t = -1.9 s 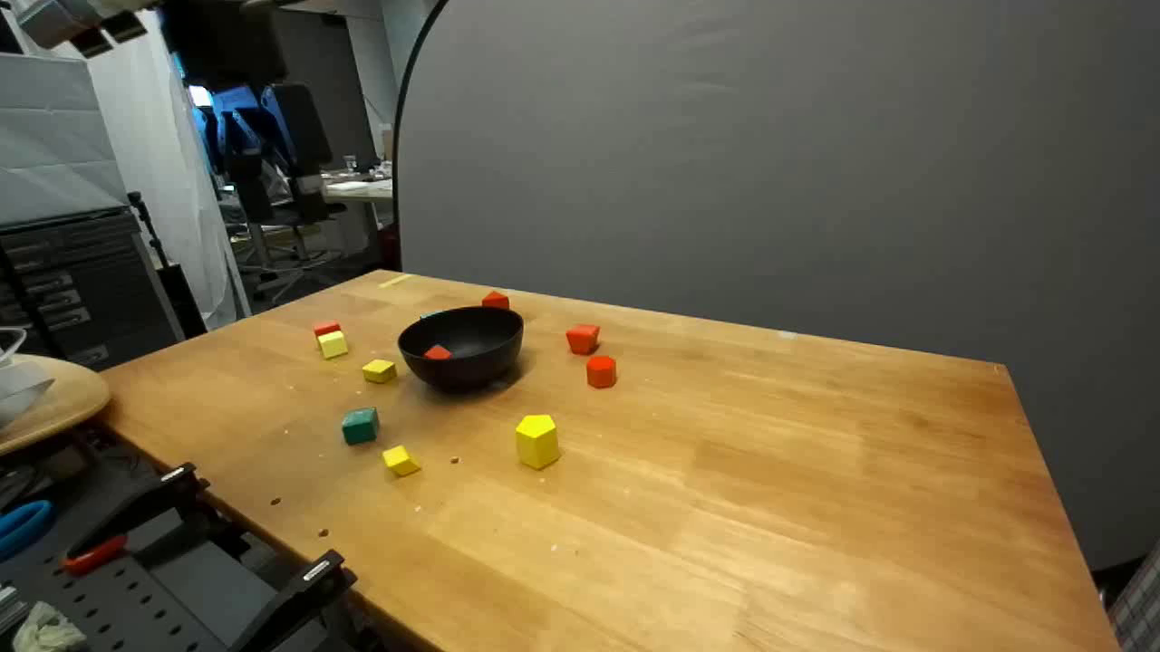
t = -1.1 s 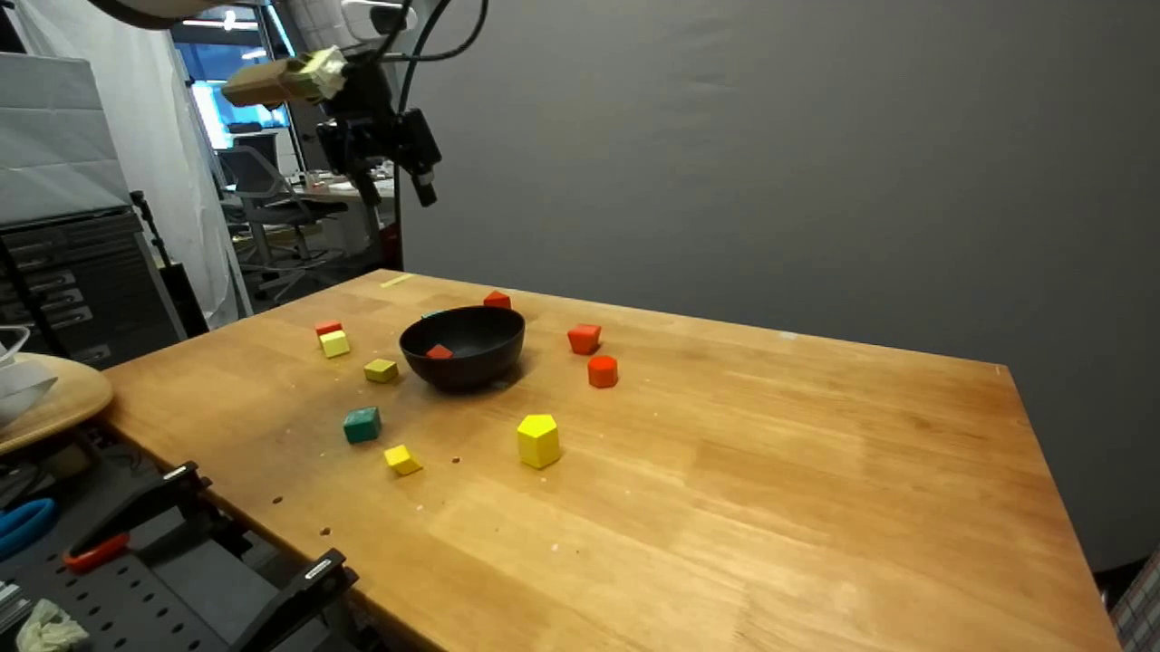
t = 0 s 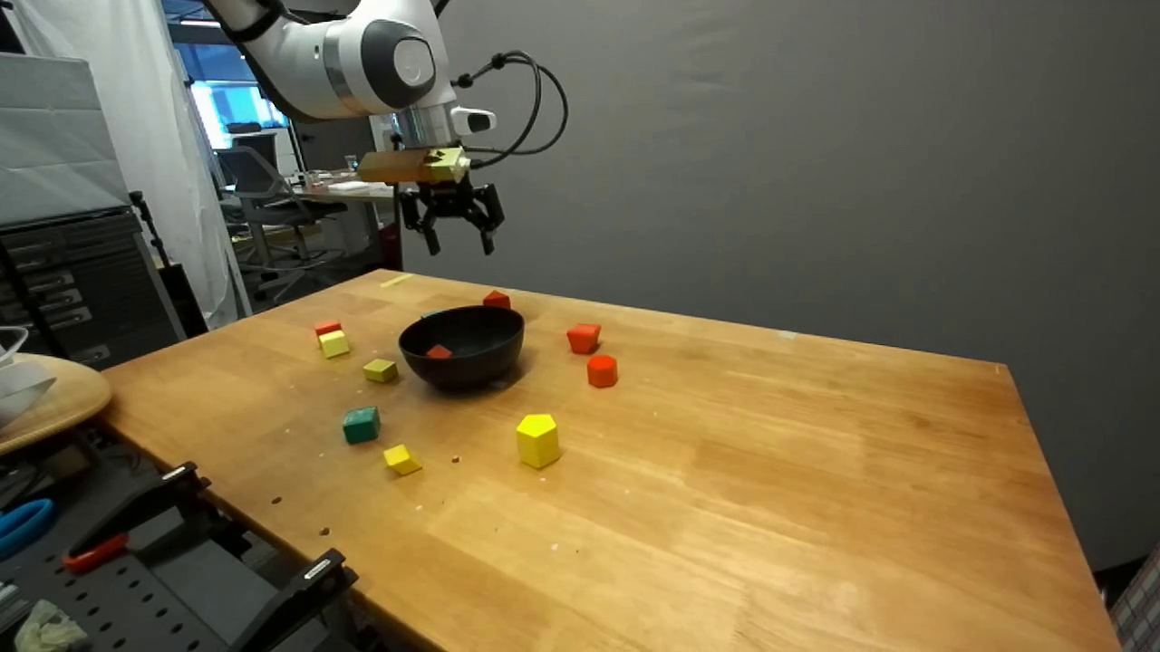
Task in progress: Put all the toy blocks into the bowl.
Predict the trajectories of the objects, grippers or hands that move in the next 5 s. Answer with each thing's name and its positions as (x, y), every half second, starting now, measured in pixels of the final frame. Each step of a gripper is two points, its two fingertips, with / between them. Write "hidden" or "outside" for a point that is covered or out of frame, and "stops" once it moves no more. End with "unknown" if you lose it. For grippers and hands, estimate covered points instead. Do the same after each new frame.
red cube: (497, 304) (497, 304) (497, 304) (509, 299) (509, 275) (457, 285) (471, 343) stops
gripper: (488, 253)/(438, 254) (502, 287)/(455, 286) (516, 302)/(473, 303) (525, 301)/(504, 302) (527, 270)/(504, 270) (478, 281)/(454, 278) (452, 317)/(417, 306) (442, 252)/(395, 246) (435, 272)/(388, 267) (451, 291)/(406, 290) (468, 318)/(427, 317)

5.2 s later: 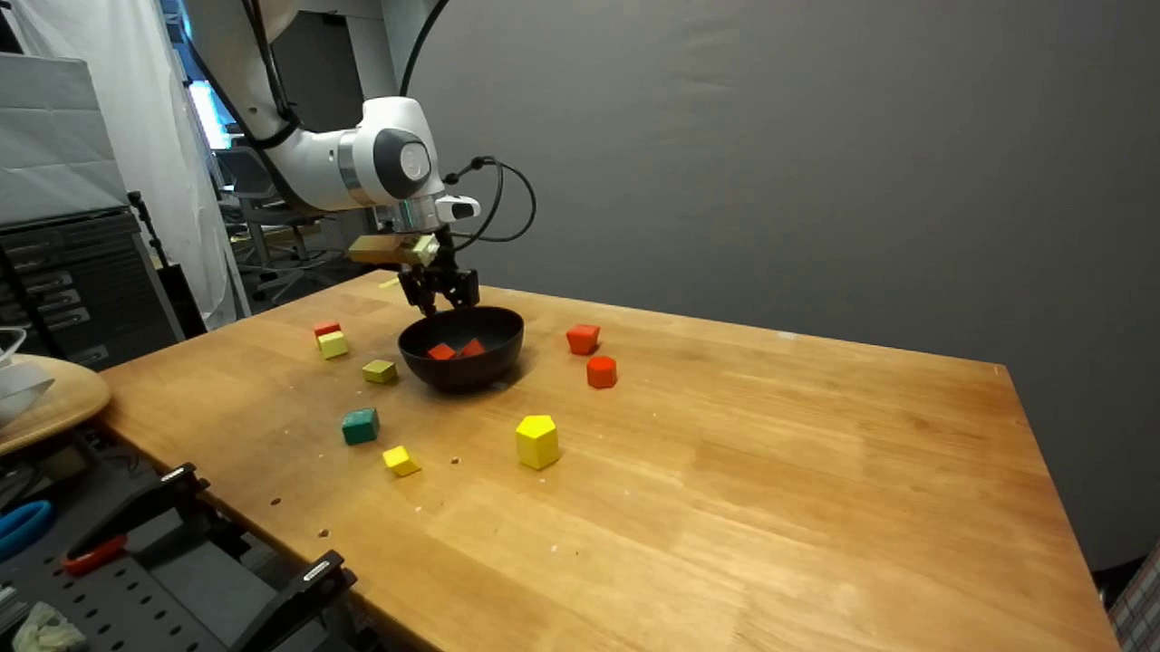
teal block: (435, 324) (444, 283) (457, 261) (470, 304) (474, 355) stops
red wedge block: (584, 339) (584, 339) (584, 339) (584, 339) (584, 339) (584, 339) (584, 339) (584, 339) (583, 341) (572, 348) (553, 353)
gripper: (467, 329)/(437, 327) (459, 308)/(445, 308) (472, 245)/(457, 246) (480, 289)/(465, 284) (482, 285)/(445, 274) (484, 287)/(441, 275) (574, 278)/(532, 265) (630, 317)/(588, 305) (623, 346)/(587, 334) (593, 347)/(582, 343) (589, 345)/(575, 339)

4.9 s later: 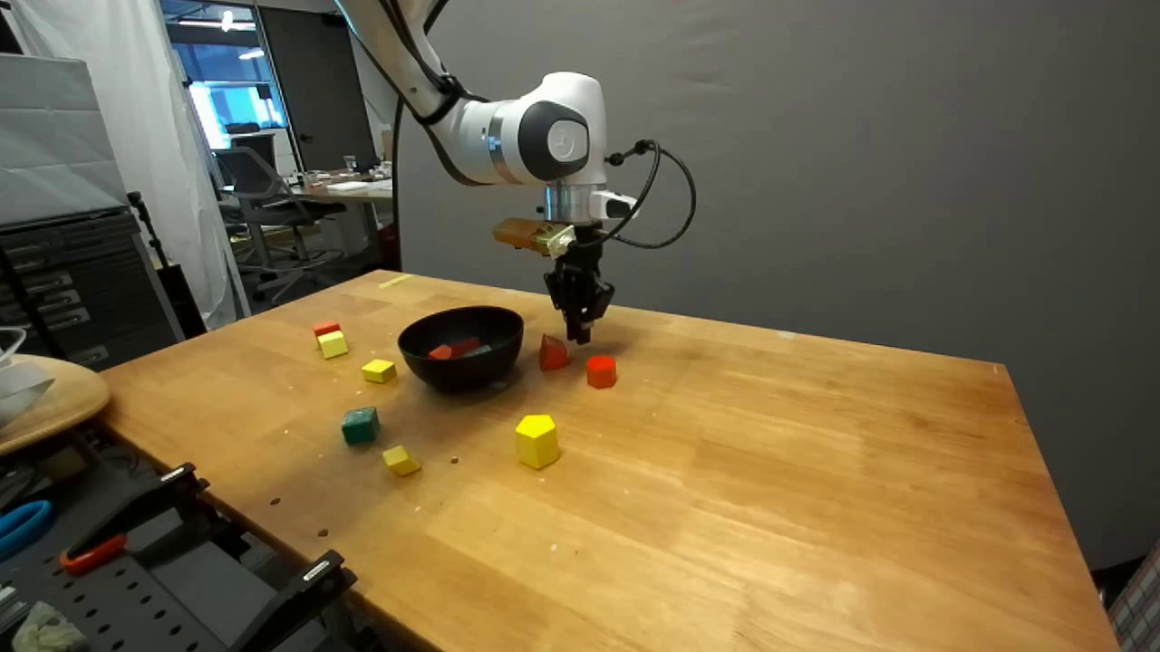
red wedge block: (553, 353) (552, 353) (551, 353) (555, 335) (555, 249) (511, 262) (486, 330) (488, 344) stops
gripper: (585, 344)/(577, 341) (594, 349)/(565, 337) (572, 366)/(542, 349) (555, 360)/(542, 350) (567, 252)/(550, 249) (522, 281)/(506, 276) (494, 345)/(473, 332) (541, 296)/(507, 283) (605, 304)/(573, 279) (587, 369)/(562, 334) (604, 384)/(579, 348)

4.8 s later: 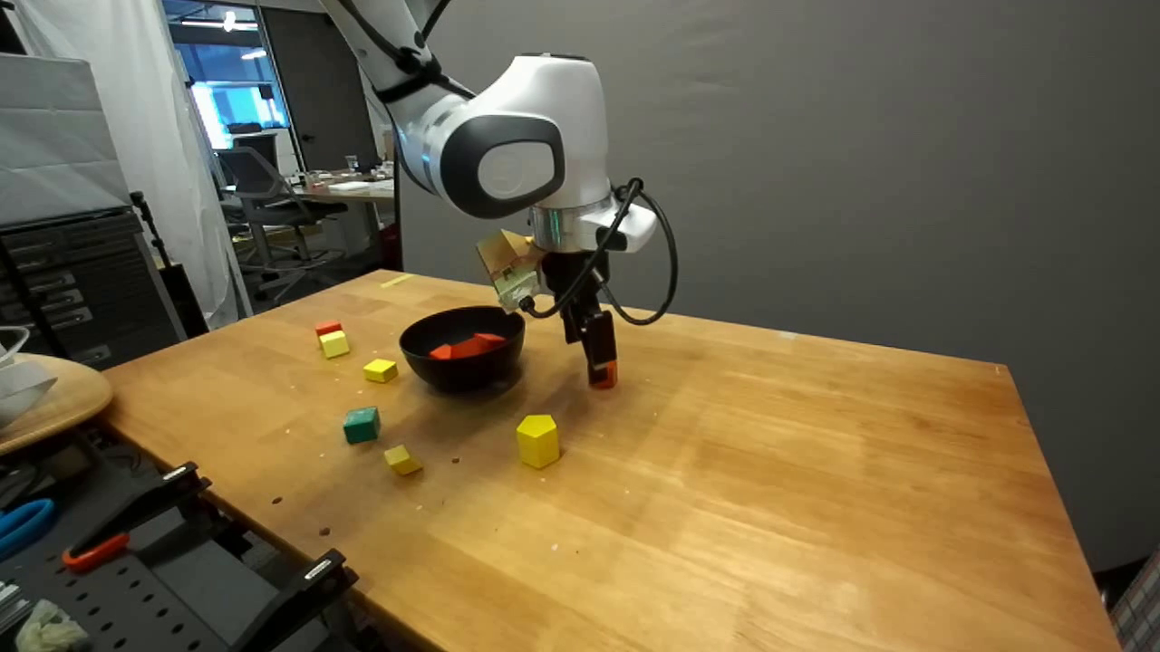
red cylinder: (602, 371) (602, 371) (592, 321) (556, 312) (505, 333) (457, 353) stops
gripper: (598, 380)/(574, 345) (609, 387)/(590, 361) (613, 355)/(601, 342) (521, 281)/(507, 273) (494, 313)/(474, 302) (497, 263)/(457, 255) (412, 229)/(367, 221) (372, 296)/(327, 286) (350, 333)/(303, 323) (352, 336)/(305, 325) (333, 352)/(288, 344)

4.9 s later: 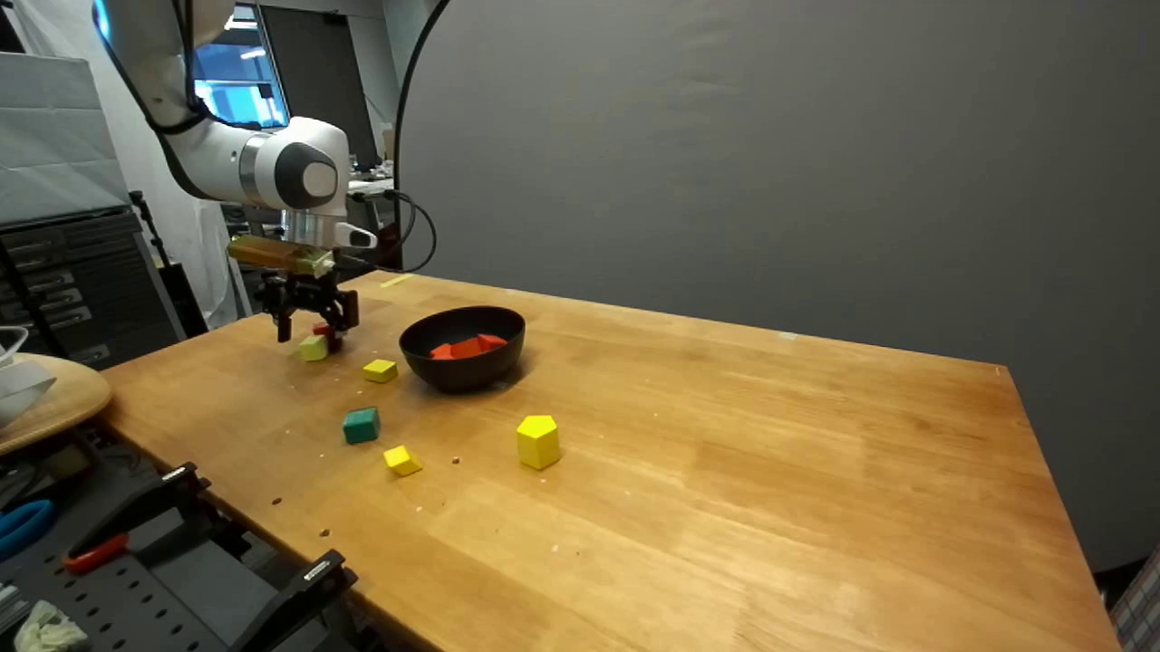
red rectangular block: (328, 333) (335, 329) (341, 325) (342, 322) (345, 318) (371, 289) (430, 259) (476, 280) (453, 321) (449, 351) (449, 351)
gripper: (334, 350)/(287, 341) (330, 347)/(310, 344) (345, 334)/(322, 332) (364, 328)/(318, 327) (362, 329)/(336, 330) (383, 295)/(363, 297) (443, 256)/(427, 256) (504, 297)/(490, 291) (464, 336)/(452, 328) (450, 310)/(421, 297) (364, 256)/(332, 241)

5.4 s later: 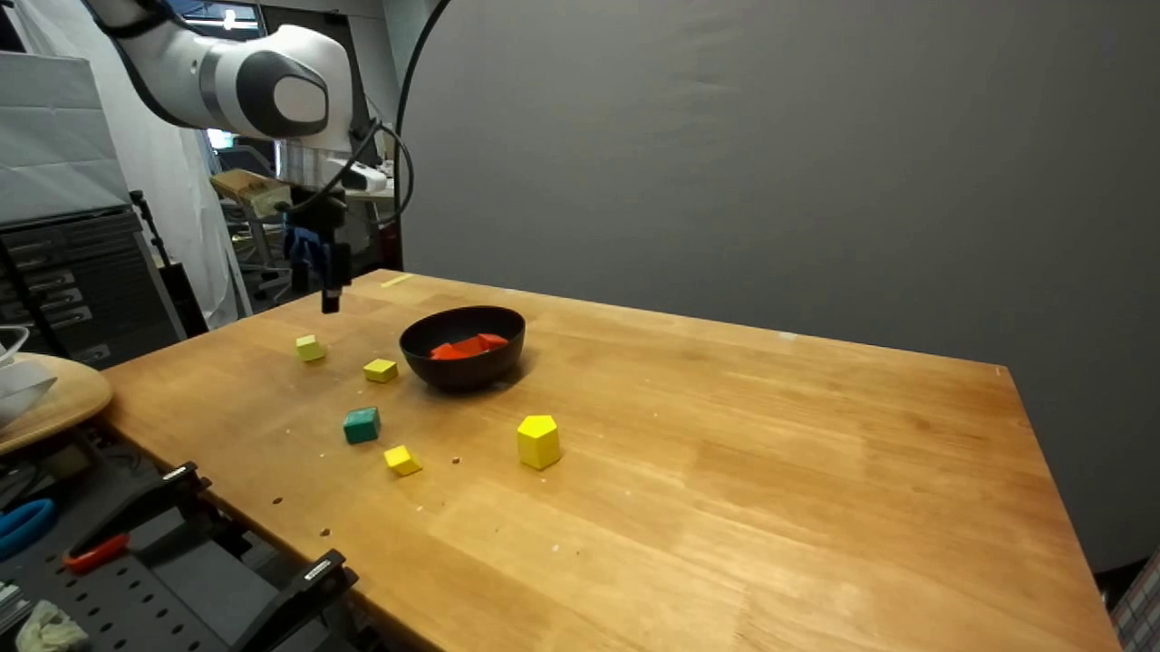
pale yellow cube: (310, 348) (309, 347) (311, 342) (348, 312) (421, 274) (450, 310) (475, 340) stops
gripper: (331, 310)/(302, 293) (321, 350)/(291, 333) (320, 352)/(303, 343) (348, 315)/(336, 308) (456, 267)/(443, 262) (492, 308)/(479, 303) (427, 294)/(408, 284) (355, 338)/(336, 319) (369, 392)/(347, 375) (377, 381)/(364, 374) (395, 378)/(360, 366)

